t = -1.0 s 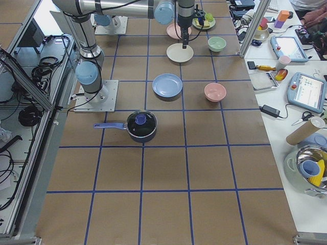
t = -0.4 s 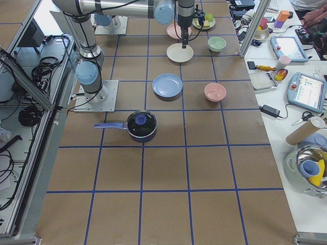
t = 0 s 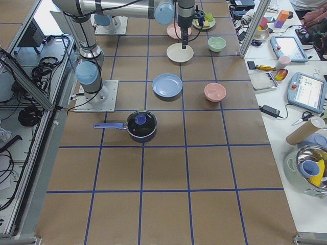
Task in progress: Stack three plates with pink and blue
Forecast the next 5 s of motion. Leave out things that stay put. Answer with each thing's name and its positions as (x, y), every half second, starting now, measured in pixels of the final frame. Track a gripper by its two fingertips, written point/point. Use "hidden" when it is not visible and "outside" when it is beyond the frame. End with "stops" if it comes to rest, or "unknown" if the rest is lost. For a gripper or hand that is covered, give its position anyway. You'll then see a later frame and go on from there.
blue plate: (167, 85) (167, 85) (167, 85) (167, 85) (167, 85) (167, 85) (168, 85) (169, 85) (171, 83) (175, 80) (179, 76)
pink plate: (179, 31) (179, 31) (179, 31) (179, 31) (179, 31) (179, 31) (179, 31) (179, 31) (179, 32) (180, 38) (180, 44)
left gripper: (184, 49)/(184, 46) (182, 56)/(182, 53) (178, 68)/(178, 65) (174, 84)/(174, 81) (170, 98)/(170, 95) (167, 101)/(167, 97) (168, 98)/(168, 96) (169, 96)/(169, 94) (171, 94)/(171, 92) (175, 90)/(175, 89) (179, 87)/(179, 85)
right gripper: outside outside outside outside outside (176, 27)/(176, 25) (177, 31)/(177, 29) (178, 35)/(178, 33) (179, 39)/(179, 37) (180, 45)/(180, 43) (181, 50)/(181, 48)

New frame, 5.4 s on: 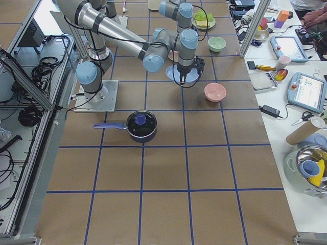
blue plate: (182, 73) (182, 71) (181, 69) (181, 65) (181, 59) (181, 53) stops
left gripper: (182, 84)/(182, 83) (181, 82)/(181, 80) (180, 80)/(180, 78) (179, 75)/(179, 73) (179, 68)/(179, 66) (178, 61)/(178, 59) (180, 57)/(180, 55) (185, 58)/(185, 56) (183, 50)/(183, 47) (181, 44)/(181, 41) (179, 42)/(179, 39)
right gripper: (181, 54)/(181, 53) (183, 48)/(183, 46) (185, 43)/(185, 40) (186, 40)/(186, 37) outside outside outside outside outside outside outside

